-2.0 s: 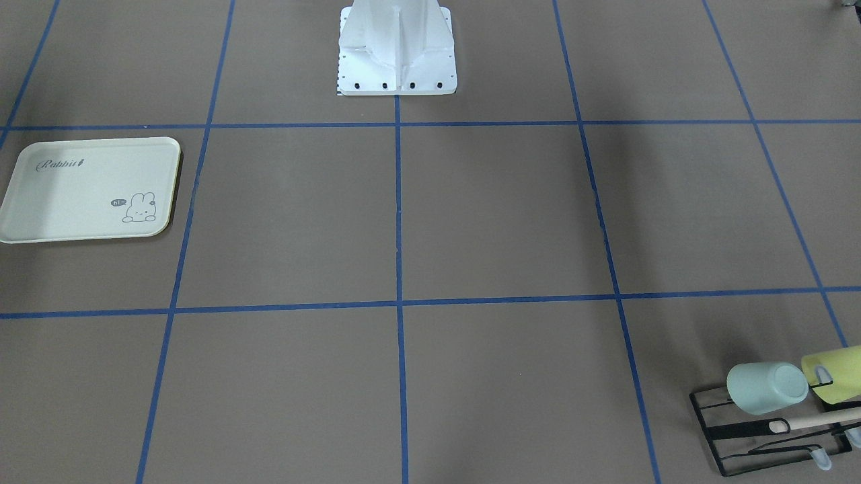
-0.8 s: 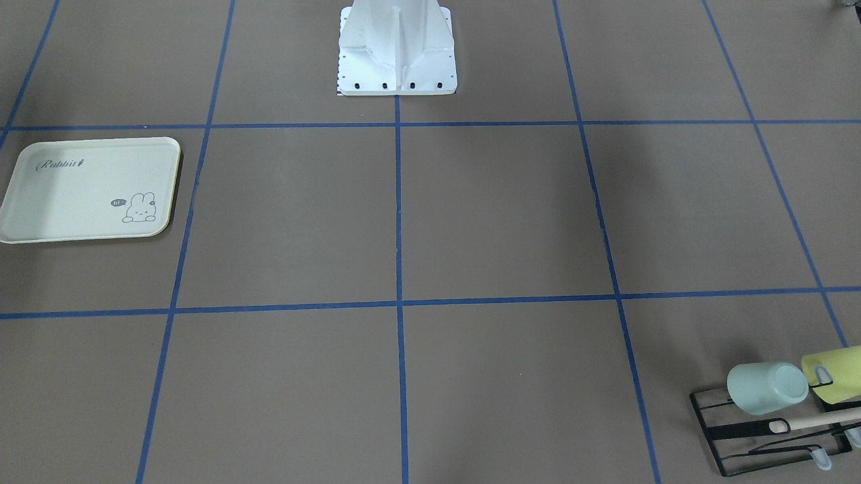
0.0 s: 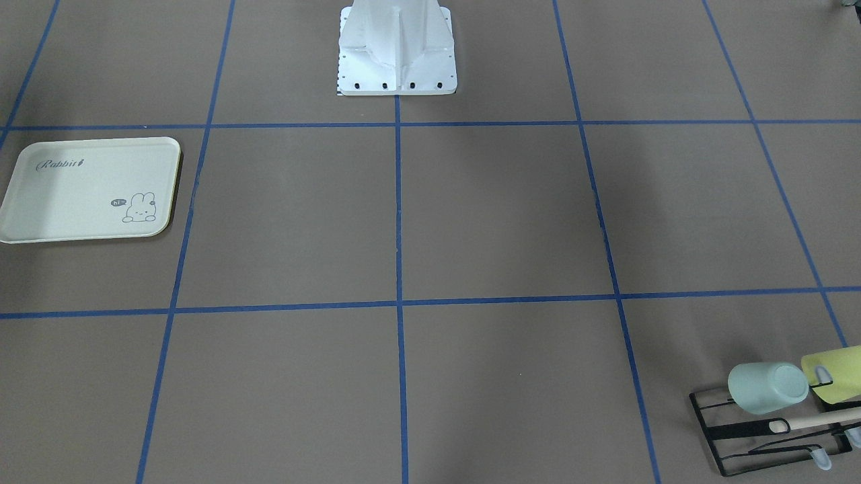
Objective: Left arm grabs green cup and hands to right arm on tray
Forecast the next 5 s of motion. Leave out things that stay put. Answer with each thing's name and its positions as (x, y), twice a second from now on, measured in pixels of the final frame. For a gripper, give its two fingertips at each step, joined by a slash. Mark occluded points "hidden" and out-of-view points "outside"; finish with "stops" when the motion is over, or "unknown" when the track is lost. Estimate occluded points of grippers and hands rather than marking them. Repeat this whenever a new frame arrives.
robot's left gripper: outside outside/(830, 185) outside/(810, 207) (827, 239)/(767, 240) (802, 269)/(748, 279) (785, 300)/(735, 313) (785, 329)/(735, 343) (785, 346)/(733, 360) (790, 352)/(738, 368) (793, 360)/(741, 376) (801, 371)/(746, 387)

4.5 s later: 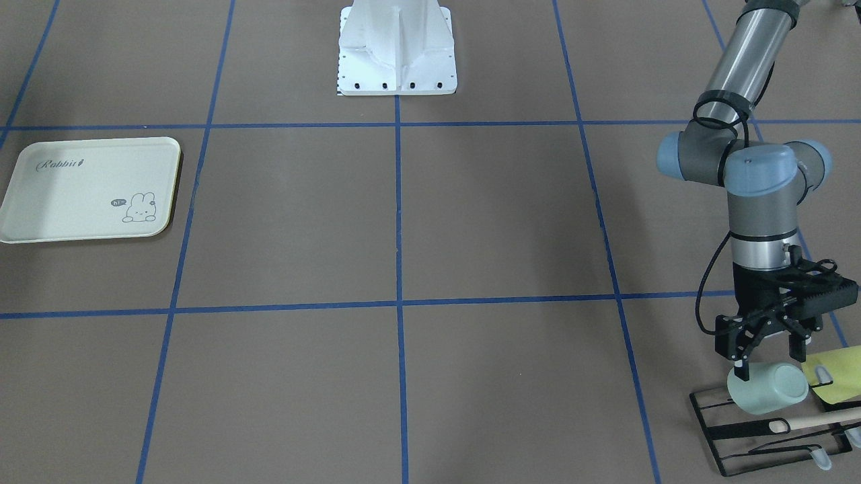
pale green cup: (767, 387) (767, 387) (767, 387) (767, 387) (767, 387) (767, 388) (767, 389) (768, 389) (776, 390) (786, 391) (800, 390)
robot's left gripper: (793, 359)/(741, 375) (801, 371)/(746, 386) (799, 377)/(744, 393) (805, 381)/(755, 397) (813, 385)/(766, 400) (812, 388)/(765, 403) (810, 391)/(768, 405) (807, 393)/(771, 405) (815, 396)/(777, 408) (826, 399)/(787, 411) (830, 397)/(791, 409)

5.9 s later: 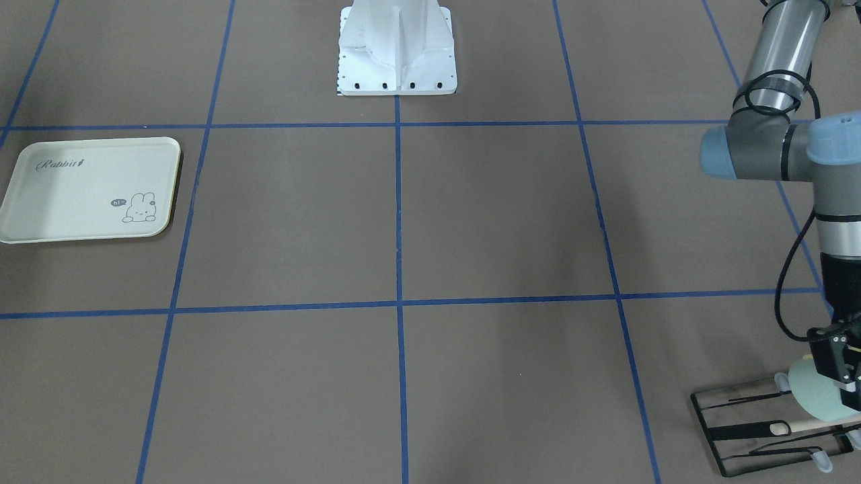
pale green cup: (825, 389) (818, 376) (808, 363) (722, 331) (637, 299) (573, 258) (528, 208) (483, 157) (456, 127) (439, 110) (427, 102)
robot's left gripper: outside/(846, 405) outside outside/(848, 380) (750, 336)/(739, 351) (673, 308)/(665, 319) (596, 274)/(591, 283) (546, 231)/(546, 238) (506, 173)/(511, 183) (478, 140)/(485, 152) (454, 123)/(461, 138) (445, 118)/(452, 133)
robot's right gripper: outside outside outside outside outside (129, 237)/(91, 256) (224, 189)/(192, 217) (295, 132)/(271, 173) (330, 97)/(311, 145) (357, 75)/(341, 127) (365, 70)/(350, 121)

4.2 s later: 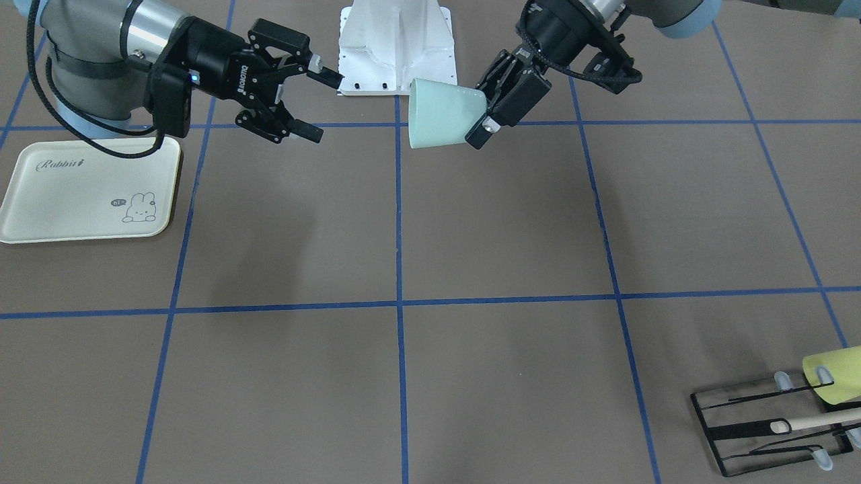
pale green cup: (445, 114) (434, 107) (423, 99) (413, 91) (406, 82) (401, 75) (396, 69) (392, 67) stops
robot's left gripper: (465, 130)/(472, 144) (452, 122)/(459, 137) (438, 113)/(443, 129) (431, 107)/(436, 122) (424, 98)/(429, 114) (417, 89)/(421, 105) (415, 87)/(418, 103) (411, 85)/(414, 102) stops
robot's right gripper: (343, 85)/(326, 136) (361, 72)/(346, 124) (365, 71)/(351, 121) (366, 74)/(352, 123) (368, 75)/(355, 122) (371, 76)/(358, 120) (374, 77)/(362, 117) (380, 78)/(370, 111) (382, 81)/(374, 106) (381, 93)/(378, 100) (380, 96)/(379, 101)

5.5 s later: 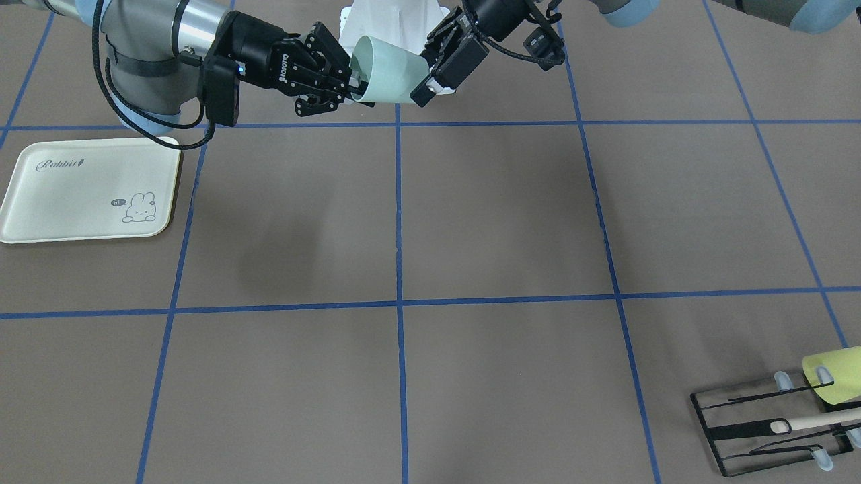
pale green cup: (389, 71) (385, 78) (348, 125) (297, 180) (221, 208) (142, 234) (99, 230) (58, 225) (31, 217) (21, 205) (32, 192)
robot's left gripper: (414, 78)/(417, 101) (419, 85)/(420, 106) (431, 97)/(427, 114) (474, 134)/(453, 135) (522, 164)/(493, 164) (553, 179)/(520, 182) (561, 180)/(529, 184) (564, 181)/(532, 185) (566, 181)/(534, 186) stops
robot's right gripper: (380, 97)/(379, 100) (374, 105)/(373, 108) (347, 149)/(346, 152) (287, 200)/(285, 202) (197, 241)/(195, 243) (116, 249)/(114, 250) (76, 234)/(74, 235) (53, 231)/(51, 232) (10, 230)/(7, 231) (9, 211)/(6, 212) (26, 192)/(23, 193)

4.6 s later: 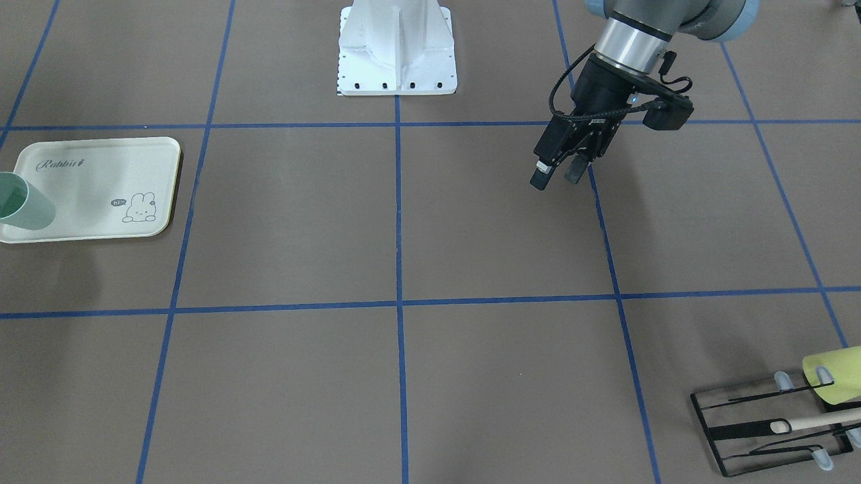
pale green cup: (19, 202) (36, 189) (52, 179) (59, 180) (65, 181) (68, 183) stops
robot's left gripper: (570, 182)/(539, 187) (571, 182)/(540, 187) (572, 184)/(542, 189) (574, 184)/(543, 190) (574, 184)/(543, 190) (574, 184)/(543, 190) (573, 182)/(543, 188) (602, 188)/(565, 191) (687, 201)/(639, 202) (762, 205)/(707, 207) (801, 233)/(748, 243)
robot's right gripper: (17, 203)/(14, 204) (32, 191)/(29, 192) (53, 191)/(51, 191) (62, 192)/(59, 193) (70, 192)/(60, 194) (84, 182)/(38, 194) (64, 170)/(9, 185) (37, 167)/outside (2, 176)/outside outside outside

